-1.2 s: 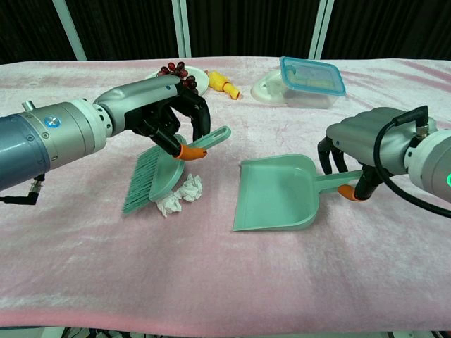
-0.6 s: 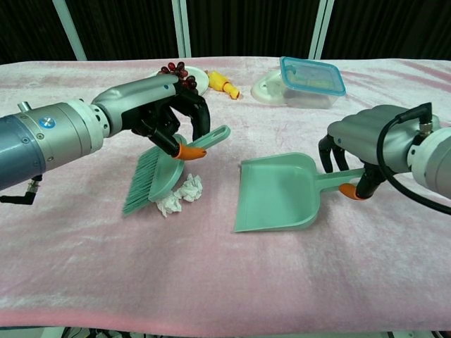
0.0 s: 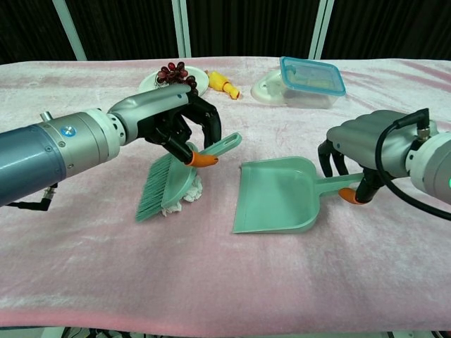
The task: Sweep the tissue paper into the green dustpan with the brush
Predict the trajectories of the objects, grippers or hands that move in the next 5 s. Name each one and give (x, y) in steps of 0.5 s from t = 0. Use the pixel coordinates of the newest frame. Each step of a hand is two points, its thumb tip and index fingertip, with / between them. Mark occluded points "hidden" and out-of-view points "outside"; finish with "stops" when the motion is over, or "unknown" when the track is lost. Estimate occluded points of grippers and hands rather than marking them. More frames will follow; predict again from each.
green hand brush: (177, 178) (221, 182) (275, 163) (229, 163) (211, 171) (238, 181) (280, 170) (304, 157) (261, 164) (282, 173) (315, 165)
green dustpan: (284, 194) (285, 195) (291, 192) (293, 193) (295, 194) (297, 193) (300, 192) (303, 192) (302, 194) stops
crumpled white tissue: (171, 204) hidden (224, 206) (238, 196) (240, 194) hidden hidden (275, 204) (276, 203) (283, 204) (301, 208)
crumpled white tissue: (190, 188) hidden (210, 188) (213, 192) (214, 193) hidden hidden (256, 191) (261, 195) (267, 196) hidden
left robot hand: (217, 161)/(216, 147) (268, 171)/(267, 156) (324, 144)/(321, 127) (273, 146)/(270, 130) (251, 152)/(249, 138) (280, 161)/(276, 147) (328, 147)/(323, 131) (354, 133)/(348, 116) (302, 144)/(297, 130) (326, 152)/(321, 137) (363, 139)/(357, 123)
right robot hand: (339, 192)/(328, 177) (340, 192)/(330, 177) (346, 188)/(336, 174) (347, 192)/(337, 178) (349, 193)/(339, 179) (350, 192)/(340, 178) (353, 191)/(344, 177) (356, 191)/(347, 177) (356, 195)/(346, 181) stops

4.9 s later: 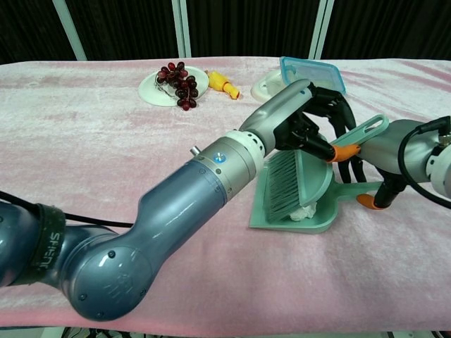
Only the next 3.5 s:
green hand brush: (311, 173) (324, 141) (267, 114) (169, 101) (122, 112) (93, 137) (83, 178) (85, 193)
left robot hand: (359, 148)/(353, 132) (373, 114)/(367, 96) (315, 93)/(312, 75) (213, 90)/(212, 74) (166, 108)/(166, 93) (141, 142)/(145, 129) (132, 182)/(139, 165) (121, 184)/(139, 151)
right robot hand: (357, 197)/(347, 183) (359, 197)/(349, 182) (357, 194)/(347, 180) (357, 196)/(347, 182) (364, 202)/(345, 177) (372, 204)/(337, 147) (382, 196)/(343, 129) (395, 188)/(353, 119)

